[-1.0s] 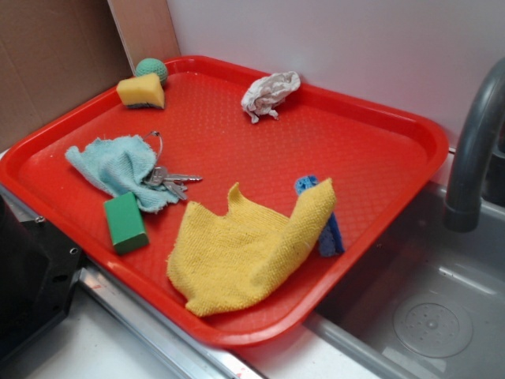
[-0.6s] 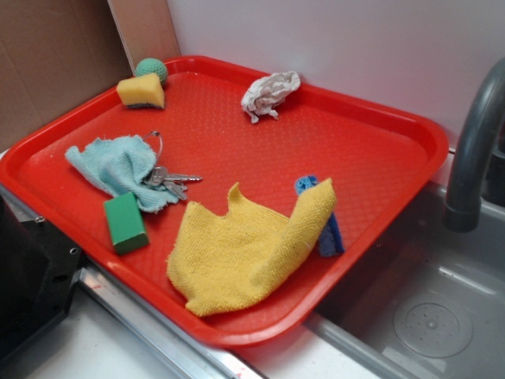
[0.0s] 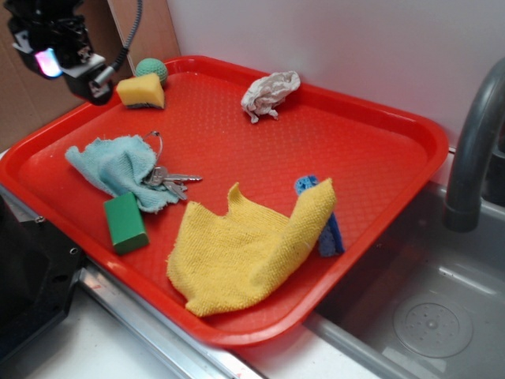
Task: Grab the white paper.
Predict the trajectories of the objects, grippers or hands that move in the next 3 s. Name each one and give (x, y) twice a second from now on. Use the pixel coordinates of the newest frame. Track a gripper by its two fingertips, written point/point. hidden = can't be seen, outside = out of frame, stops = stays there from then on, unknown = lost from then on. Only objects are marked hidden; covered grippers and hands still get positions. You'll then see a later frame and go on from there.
crumpled white paper: (269, 94) (269, 94) (269, 94) (262, 92) (227, 84) (192, 77) (171, 72)
robot's right gripper: (65, 77)/(105, 97) (162, 74)/(198, 98) (181, 83)/(217, 107) (201, 100)/(239, 126) (273, 92)/(312, 113) (254, 92)/(276, 102) (141, 50)/(158, 50)

